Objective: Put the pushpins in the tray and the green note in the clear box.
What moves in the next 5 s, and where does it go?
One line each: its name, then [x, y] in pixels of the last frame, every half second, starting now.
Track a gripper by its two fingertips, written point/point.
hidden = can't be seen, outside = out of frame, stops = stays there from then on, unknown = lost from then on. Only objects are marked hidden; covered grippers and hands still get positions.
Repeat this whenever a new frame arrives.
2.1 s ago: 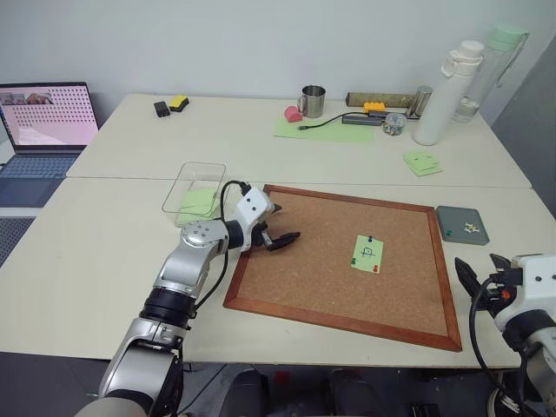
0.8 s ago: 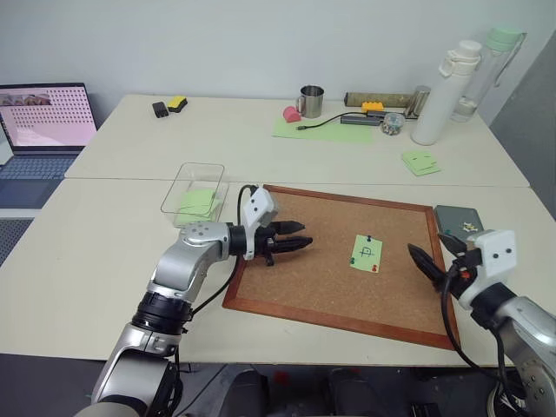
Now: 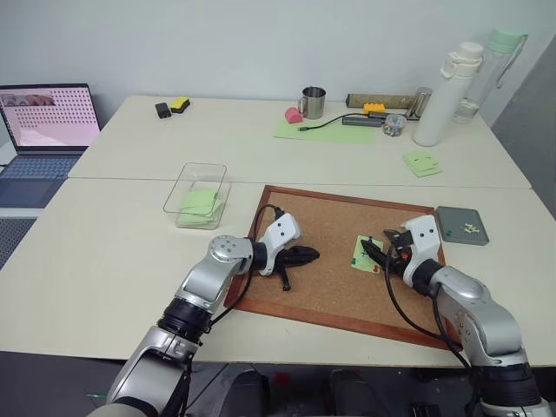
blue pushpin: [370, 239] [368, 238] [367, 237] hidden hidden [451, 224] stops
red pushpin: [376, 268] [374, 268] [374, 268] [373, 268] [370, 268] [367, 268] [368, 268] [369, 268] [369, 268] [381, 263] [437, 238]
right gripper: [361, 240]/[383, 230] [360, 237]/[374, 231] [363, 235]/[367, 233] [365, 220]/[368, 217] [410, 214]/[412, 210] [449, 215]/[451, 210] [403, 238]/[409, 233] [367, 258]/[375, 253] [366, 263]/[371, 258] [376, 262]/[379, 258] [434, 237]/[437, 229]

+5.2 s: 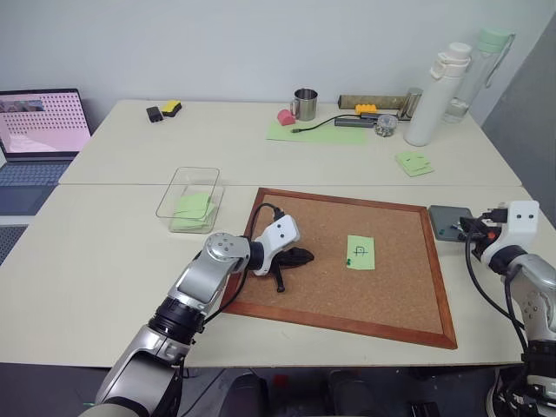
red pushpin: [460, 228] [454, 228] [450, 226] [448, 226] [448, 226] [448, 226] hidden [457, 228] stops
green pushpin: [348, 262] [348, 261] [347, 261] [347, 261] [346, 260] [347, 248] hidden [361, 237] [347, 241] [338, 242] hidden
green note with handwriting: [361, 253] [360, 252] [359, 252] [359, 252] [358, 252] [359, 240] [384, 219] [382, 215] [356, 219] [346, 218] [354, 220]
left gripper: [314, 255]/[314, 258] [313, 255]/[314, 258] [311, 255]/[312, 258] [311, 255]/[312, 258] [311, 255]/[312, 258] [311, 255]/[312, 258] [313, 254]/[314, 258] [333, 238]/[335, 241] [349, 215]/[352, 217] [351, 213]/[354, 216] [361, 221]/[363, 224]
right gripper: [457, 227]/[460, 218] [418, 240]/[423, 228] [372, 245]/[380, 236] [344, 254]/[352, 247] [339, 259]/[344, 255] [343, 248]/[346, 245] [367, 229]/[370, 225] [366, 232]/[369, 228] [342, 244]/[344, 240] [332, 246]/[335, 240] [361, 240]/[363, 235]

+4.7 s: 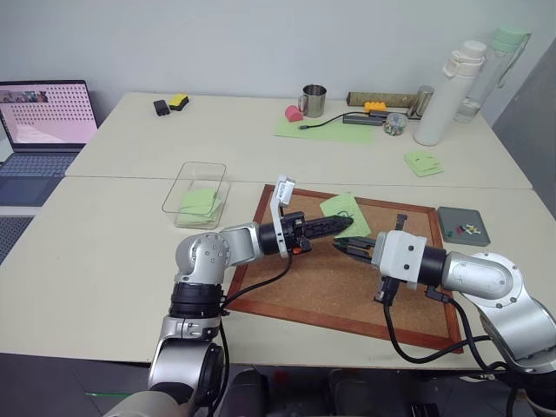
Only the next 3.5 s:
green pushpin: [337, 241] hidden hidden hidden [467, 225] [467, 225] hidden hidden
green note with handwriting: [345, 216] [360, 223] [376, 229] [375, 238] [369, 234] [358, 226] [280, 193] [202, 160]
left gripper: [351, 218]/[354, 221] [367, 224]/[369, 227] [383, 229]/[385, 233] [382, 240]/[384, 242] [376, 235]/[378, 237] [367, 227]/[368, 229] [287, 192]/[289, 195] [207, 158]/[209, 160]
right gripper: [332, 244]/[334, 239] [380, 237]/[382, 232] [428, 231]/[430, 226] [461, 229]/[464, 223] [464, 214]/[468, 208] [464, 205]/[482, 201] [406, 211]/[424, 194] [348, 217]/[367, 188]

